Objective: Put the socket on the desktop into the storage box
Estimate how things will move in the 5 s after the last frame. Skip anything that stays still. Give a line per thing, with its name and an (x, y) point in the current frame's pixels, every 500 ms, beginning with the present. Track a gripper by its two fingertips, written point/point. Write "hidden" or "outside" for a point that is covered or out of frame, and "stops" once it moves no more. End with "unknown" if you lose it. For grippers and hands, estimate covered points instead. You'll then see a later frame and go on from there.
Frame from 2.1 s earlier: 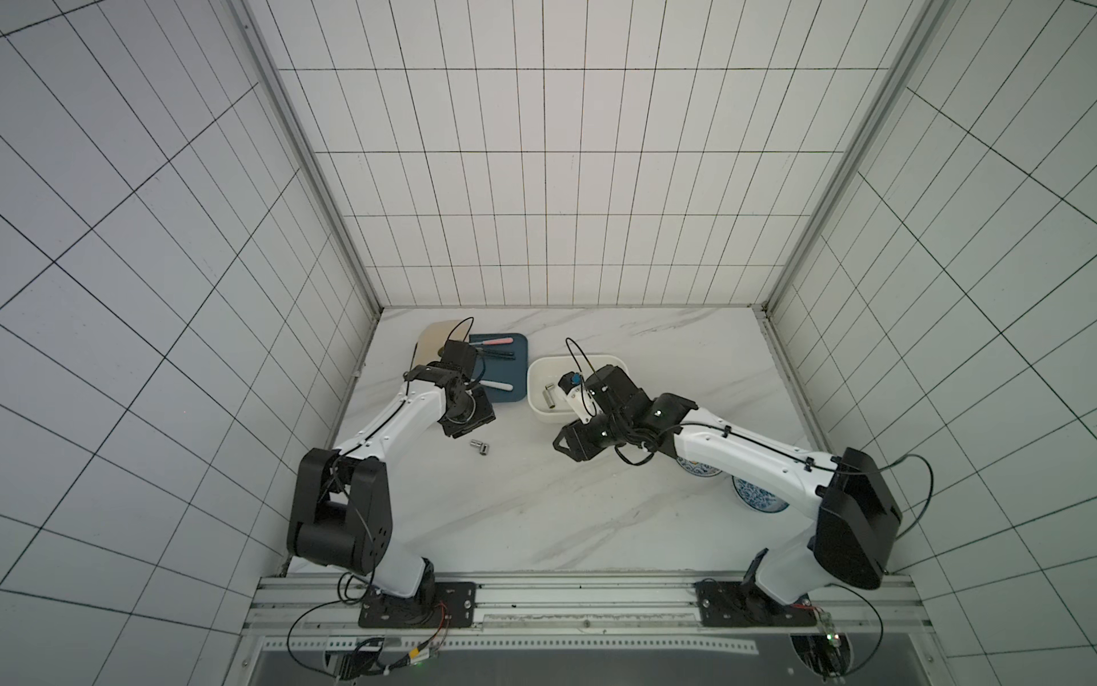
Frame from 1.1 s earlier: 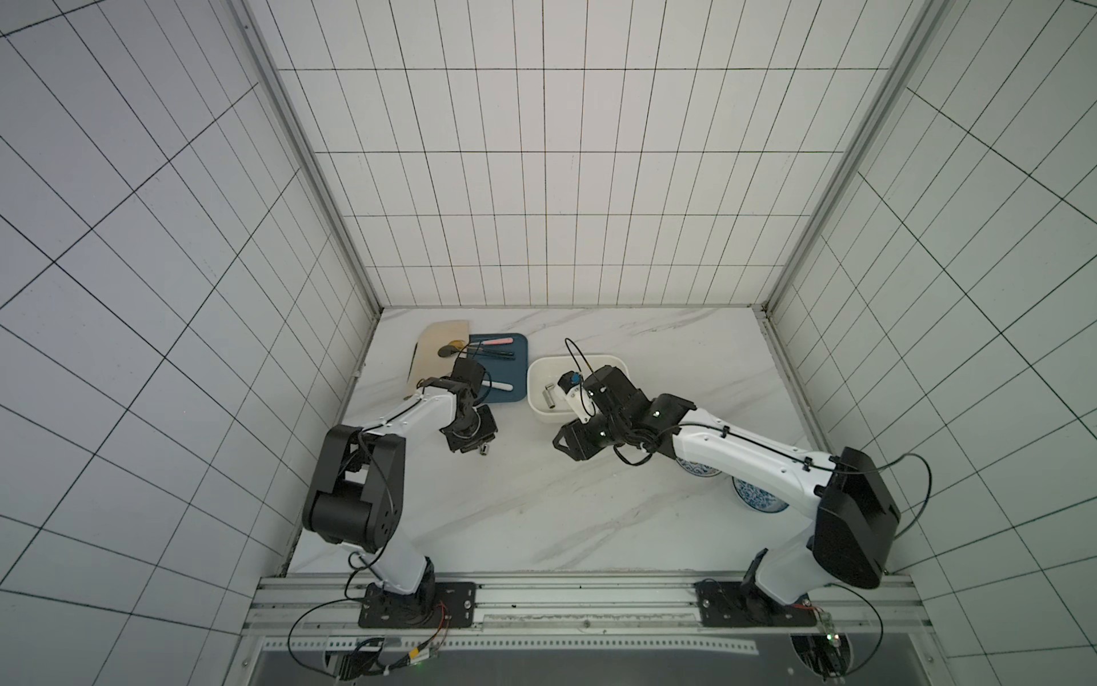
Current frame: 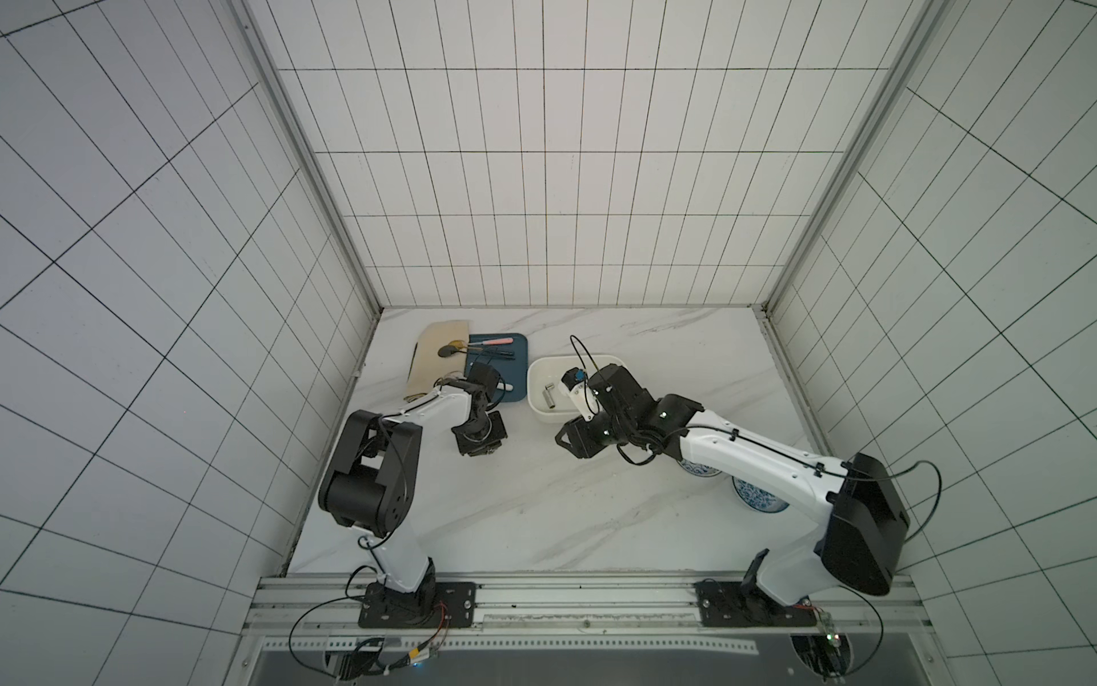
robot's left gripper: (487, 451)/(495, 448) (491, 449)/(498, 446) (502, 428)/(510, 425) (528, 395)/(536, 392) (552, 384)/(559, 381) (565, 376)/(573, 374) (572, 376)/(578, 374) (572, 379)/(579, 378) (570, 381)/(581, 379) (566, 379)/(579, 375) (542, 391)/(561, 386)
robot's right gripper: (556, 441)/(572, 431) (557, 441)/(573, 431) (565, 436)/(581, 427) (579, 430)/(595, 422) (595, 426)/(612, 419) (608, 421)/(626, 416) (611, 422)/(629, 417) (612, 422)/(630, 418) (612, 424)/(631, 420) (609, 425)/(628, 421) (595, 437)/(613, 431)

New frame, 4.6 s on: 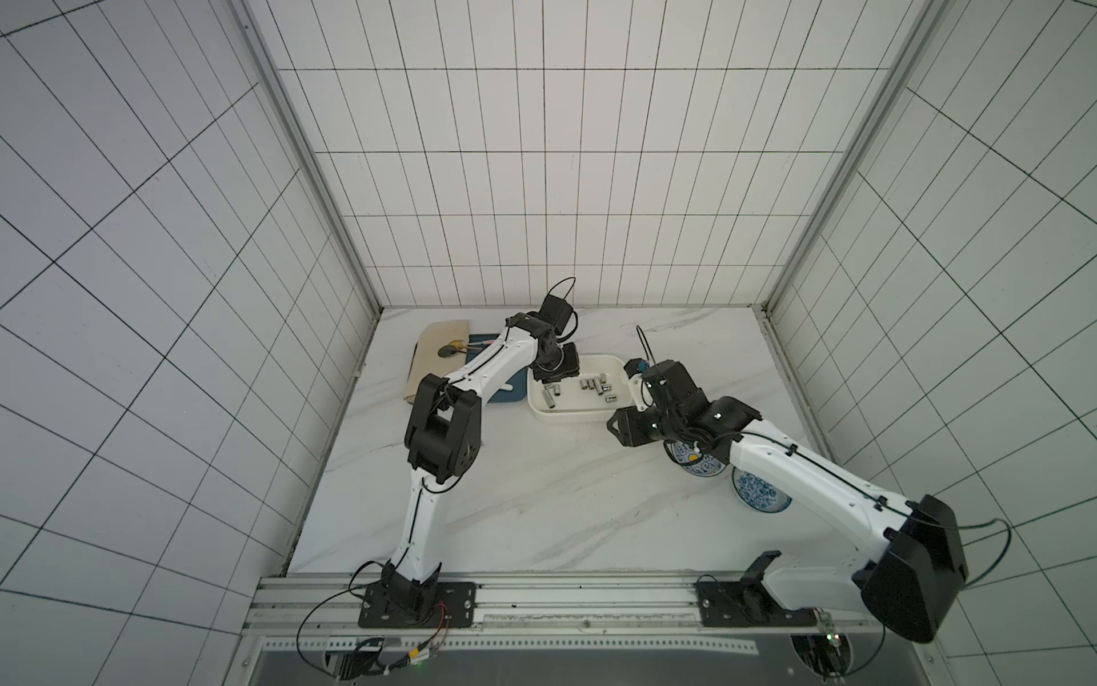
robot's left gripper: (562, 379)/(578, 374) (532, 393)/(552, 387) (482, 410)/(502, 400) (463, 432)/(484, 421) (465, 444)/(486, 433) (468, 445)/(485, 437) (471, 447)/(487, 441) (469, 449)/(482, 444) (471, 448)/(480, 445) (480, 428)/(490, 425) (513, 394)/(523, 391)
robot's right gripper: (608, 426)/(626, 422) (591, 441)/(608, 434) (558, 441)/(574, 432) (543, 445)/(559, 435) (543, 445)/(559, 434) (544, 445)/(560, 434) (547, 445)/(563, 435) (549, 444)/(565, 434) (549, 443)/(565, 433) (559, 435)/(575, 426) (580, 427)/(598, 419)

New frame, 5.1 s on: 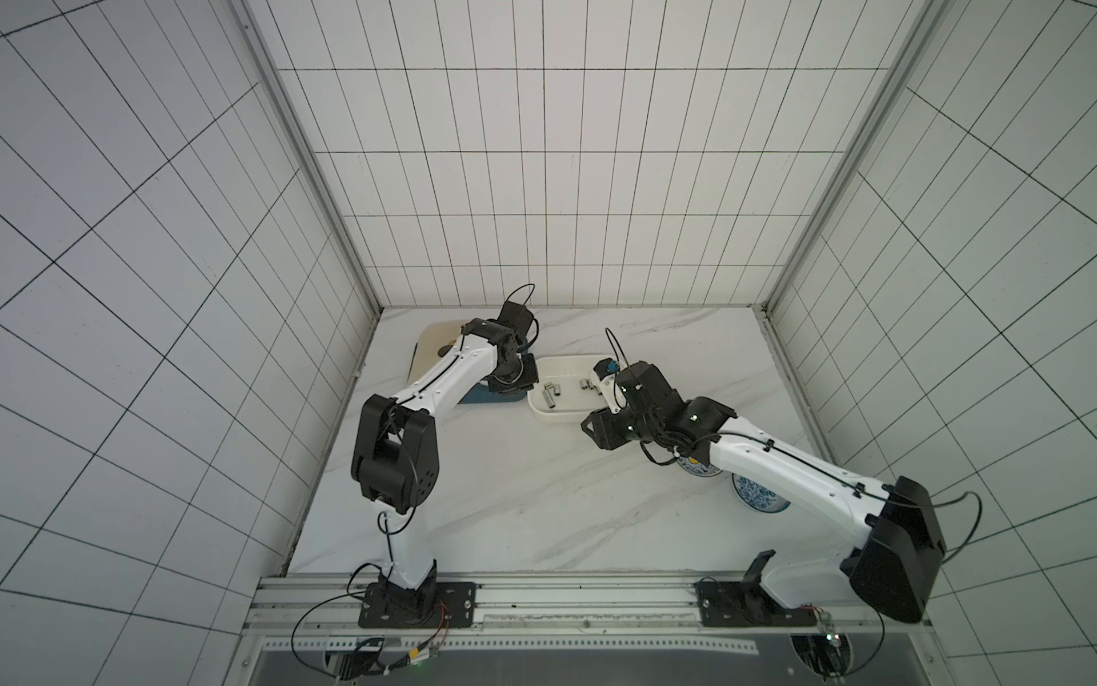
robot's left gripper: (519, 391)/(529, 389) (553, 377)/(562, 375) (564, 372)/(573, 370) (568, 374)/(577, 372) (568, 376)/(578, 374) (567, 376)/(580, 373) (557, 374)/(574, 370) (515, 384)/(554, 375) (450, 370)/(492, 356) (392, 388)/(433, 371) (394, 401)/(433, 385)
robot's right gripper: (583, 426)/(601, 419) (598, 424)/(616, 418) (605, 422)/(624, 417) (610, 423)/(630, 419) (611, 423)/(631, 418) (612, 423)/(631, 418) (615, 420)/(635, 416) (619, 406)/(654, 400) (657, 370)/(702, 372) (748, 368)/(797, 384) (748, 400)/(793, 417)

